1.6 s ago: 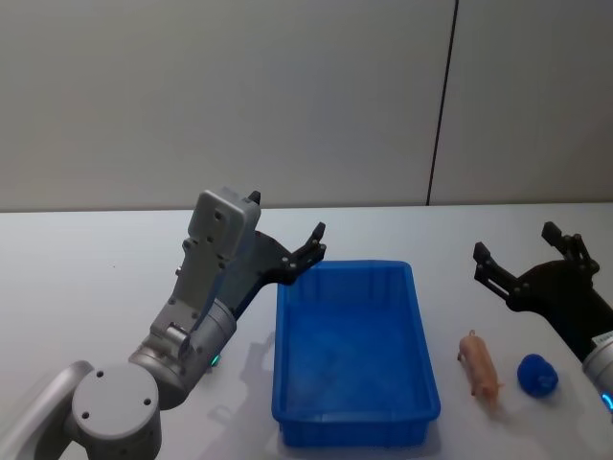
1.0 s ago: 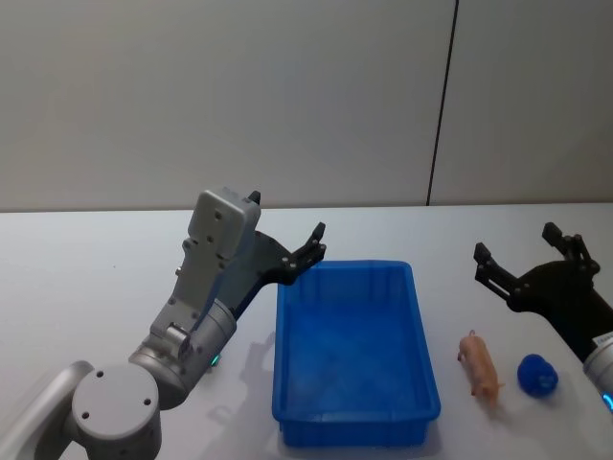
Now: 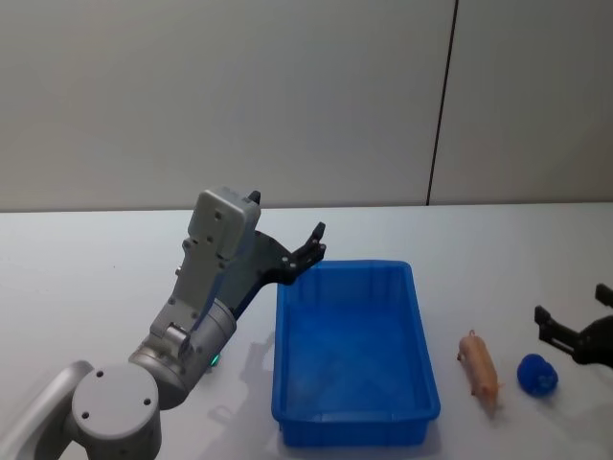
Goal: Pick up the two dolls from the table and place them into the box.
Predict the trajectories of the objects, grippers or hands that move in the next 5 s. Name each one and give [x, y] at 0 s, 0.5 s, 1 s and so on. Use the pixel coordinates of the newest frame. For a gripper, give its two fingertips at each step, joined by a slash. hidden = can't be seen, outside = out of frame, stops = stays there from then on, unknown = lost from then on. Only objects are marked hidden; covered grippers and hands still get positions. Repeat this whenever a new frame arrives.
blue rubber toy: [537, 375] [537, 375] [537, 375] [536, 372] [533, 365] [515, 327] [464, 296] [398, 318] [372, 356] [372, 374] [381, 371]
robot's right gripper: [539, 316]/[596, 294] [535, 353]/[588, 330] [521, 374]/[570, 351] [517, 382]/[556, 366] [522, 376]/[544, 367] [510, 331]/[527, 323] [459, 297]/[472, 289] [387, 320]/[400, 308] [364, 335]/[397, 304] [402, 327]/[445, 294] [453, 346]/[499, 319]

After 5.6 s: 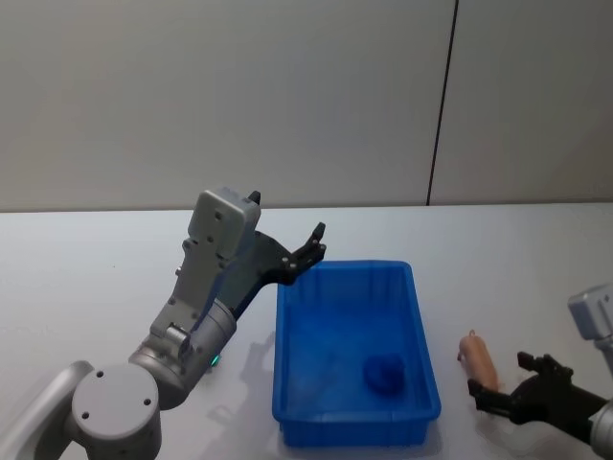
pink toy pig: [479, 369] [475, 354] [472, 338] [460, 328] [411, 339] [363, 350] [324, 358] stops
robot's left gripper: [257, 193]/[318, 225] [257, 193]/[318, 225] [257, 193]/[318, 225] [257, 194]/[318, 225] [257, 194]/[318, 225] [257, 194]/[318, 225] [257, 194]/[318, 225] [257, 194]/[318, 225] [226, 211]/[289, 238] [179, 264]/[243, 283] [168, 302]/[229, 320]
robot's right gripper: [472, 387]/[519, 361] [464, 398]/[500, 378] [469, 382]/[487, 371] [463, 338]/[480, 326] [422, 300]/[440, 286] [372, 314]/[400, 286] [387, 317]/[430, 278] [440, 328]/[485, 295] [457, 333]/[504, 301] [463, 335]/[509, 303] [465, 335]/[511, 303]

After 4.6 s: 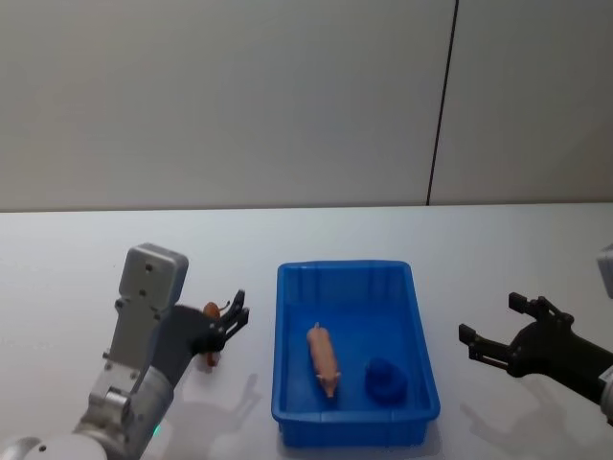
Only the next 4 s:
brown toy lion: [207, 333] [207, 333] [207, 333] [207, 331] [237, 307] [275, 278] [312, 248] [361, 311] [346, 338]
robot's left gripper: [174, 275]/[238, 293] [168, 307]/[228, 325] [175, 313]/[231, 334] [189, 322]/[224, 336] [193, 306]/[216, 317] [225, 248]/[249, 259] [295, 230]/[318, 245] [336, 249]/[365, 270] [332, 250]/[382, 287]

